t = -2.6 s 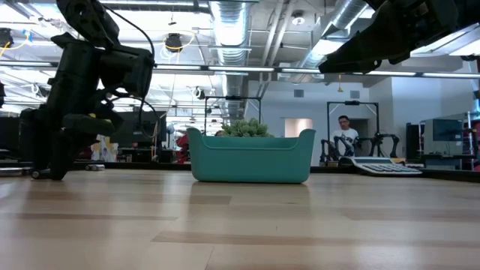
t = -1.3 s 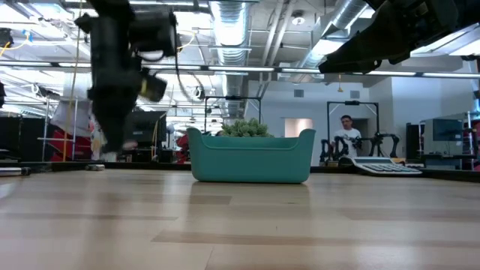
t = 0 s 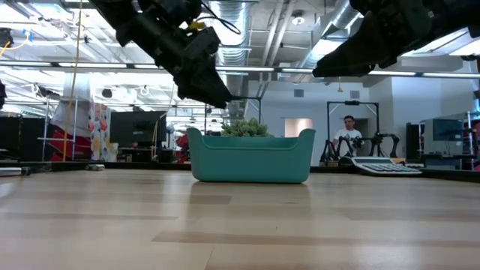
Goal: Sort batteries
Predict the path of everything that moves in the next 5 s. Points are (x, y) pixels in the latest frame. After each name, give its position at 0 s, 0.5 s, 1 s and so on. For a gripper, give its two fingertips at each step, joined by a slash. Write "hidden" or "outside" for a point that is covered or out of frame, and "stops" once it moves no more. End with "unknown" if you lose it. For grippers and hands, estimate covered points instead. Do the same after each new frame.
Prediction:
robot's left gripper: (224, 107)/(229, 101) (143, 104)/(150, 100) (133, 91)/(140, 88) (153, 79)/(159, 75) (184, 76)/(188, 71) (197, 87)/(201, 84) stops
robot's right gripper: (316, 67)/(313, 75) (314, 70)/(312, 77) (310, 70)/(310, 77) (398, 75)/(386, 84) outside outside outside outside outside outside outside

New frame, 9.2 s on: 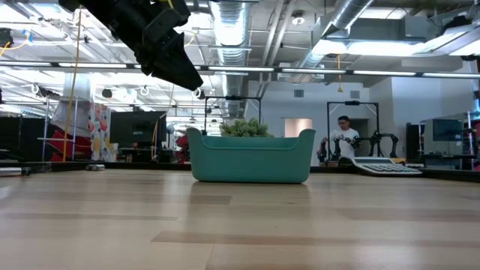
silver battery: hidden hidden hidden hidden (445, 179) (366, 140) (270, 95) (194, 33) (164, 9) (179, 2) hidden
robot's left gripper: (195, 88)/(200, 85) (195, 88)/(200, 85) (195, 88)/(199, 84) (195, 84)/(199, 80) (187, 77)/(192, 72) (182, 63)/(186, 57) (164, 26)/(164, 16) outside outside outside outside
robot's right gripper: outside outside outside outside (440, 187)/(434, 187) (366, 139)/(362, 139) (265, 89)/(264, 90) (180, 27)/(181, 30) outside outside outside

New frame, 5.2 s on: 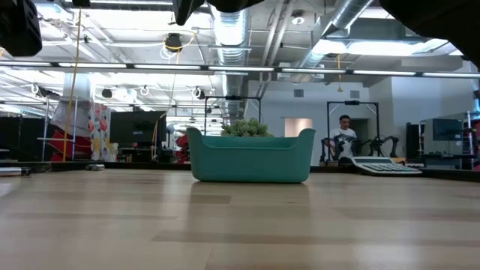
robot's left gripper: outside outside outside outside outside (125, 12)/(125, 2) (161, 52)/(164, 44) (121, 106)/(126, 104) (101, 117)/(108, 116) (157, 92)/(163, 86) (159, 89)/(165, 86)
robot's right gripper: outside outside outside outside (92, 27)/(103, 40) (299, 81)/(297, 87) (420, 79)/(414, 85) (434, 82)/(429, 85) (443, 94)/(436, 96) outside outside

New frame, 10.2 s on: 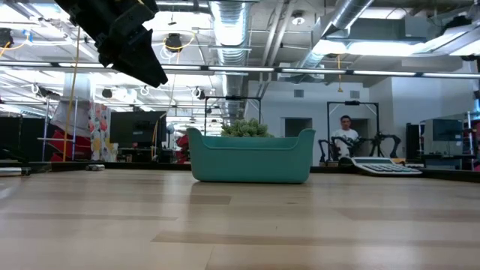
black and copper battery: hidden hidden hidden hidden hidden hidden hidden hidden hidden (367, 47) (287, 32)
robot's left gripper: (159, 85)/(165, 82) (159, 85)/(165, 82) (159, 85)/(165, 82) (159, 85)/(165, 82) (159, 85)/(165, 82) (159, 85)/(165, 82) (169, 76)/(175, 71) (190, 66)/(192, 56) (186, 73)/(188, 63) (185, 59)/(186, 48) (163, 64)/(167, 57)
robot's right gripper: outside outside outside outside outside outside outside outside outside (350, 34)/(348, 36) (265, 71)/(266, 71)

